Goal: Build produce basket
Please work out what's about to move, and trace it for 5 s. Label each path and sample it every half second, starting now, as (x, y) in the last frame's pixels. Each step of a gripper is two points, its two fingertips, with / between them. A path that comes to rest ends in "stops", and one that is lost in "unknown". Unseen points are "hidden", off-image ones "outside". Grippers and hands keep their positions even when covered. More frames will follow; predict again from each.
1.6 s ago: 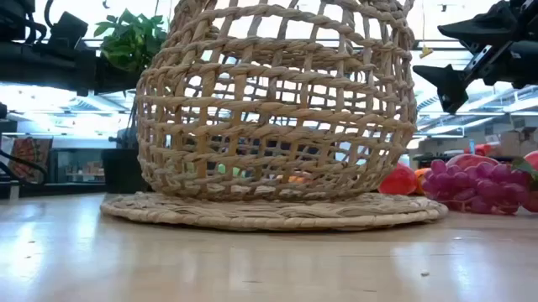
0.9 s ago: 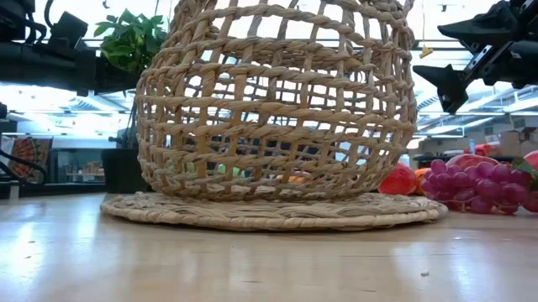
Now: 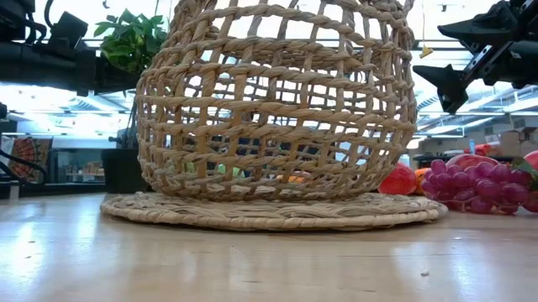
robot's right gripper: (434, 35)/(412, 70) (434, 35)/(412, 70) (434, 35)/(412, 70) (434, 35)/(412, 70) (434, 35)/(412, 70) (421, 34)/(407, 68) (404, 75)/(411, 99) (397, 73)/(400, 98) outside/(399, 26) outside/(407, 21) (421, 21)/(424, 47)

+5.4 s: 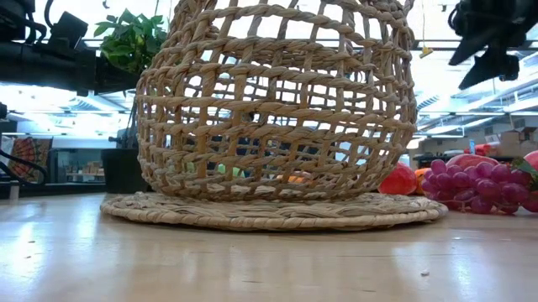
yellow bell pepper: hidden hidden hidden hidden hidden hidden hidden (445, 154) (388, 102) hidden hidden
robot's right gripper: (451, 68)/(459, 91) (453, 94)/(467, 115) (449, 142)/(460, 150) (455, 147)/(460, 149) (472, 163)/(468, 163) (483, 183)/(476, 181) (483, 185)/(477, 183) (443, 158)/(444, 159) (372, 82)/(381, 94) outside outside

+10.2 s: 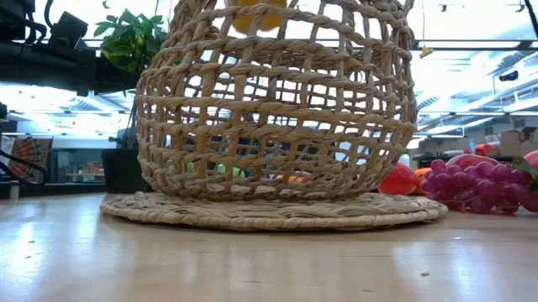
yellow bell pepper: (256, 8) (283, 77) (306, 128) (289, 152) (290, 159) stops
robot's right gripper: outside/(249, 4) (293, 72)/(279, 81) (314, 124)/(297, 128) (320, 89)/(299, 107) outside/(295, 5) (336, 5)/(342, 26) (360, 89)/(372, 100) (362, 125)/(384, 133) (368, 128)/(390, 134) (367, 128)/(387, 133) (375, 148)/(398, 150)

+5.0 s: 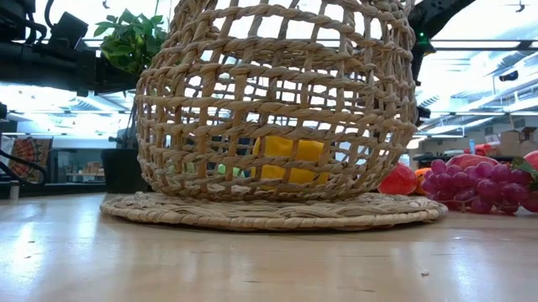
red pomegranate: (398, 180) (398, 180) (399, 181) (387, 175) (343, 133) (305, 41) hidden hidden hidden hidden hidden
robot's right gripper: (375, 148)/(398, 150) (373, 168)/(398, 168) (381, 180)/(406, 180) (378, 177)/(402, 179) (327, 124)/(346, 145) (298, 11)/(296, 45) outside outside outside outside outside/(252, 1)

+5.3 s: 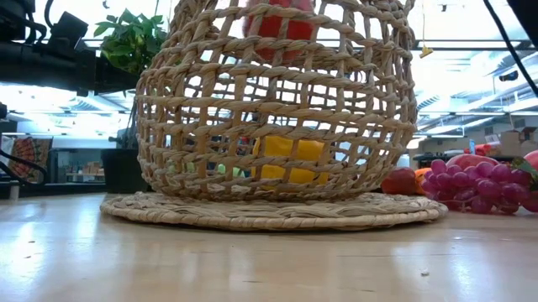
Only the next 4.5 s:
red pomegranate: (279, 27) (317, 65) (297, 68) (284, 93) (274, 126) (272, 138) (269, 151) stops
robot's right gripper: (271, 3)/(279, 42) (306, 52)/(315, 85) (284, 44)/(297, 71) (262, 106)/(281, 108) (256, 121)/(277, 122) (248, 96)/(271, 110) outside/(262, 22) outside outside/(326, 4) (359, 61)/(381, 75)

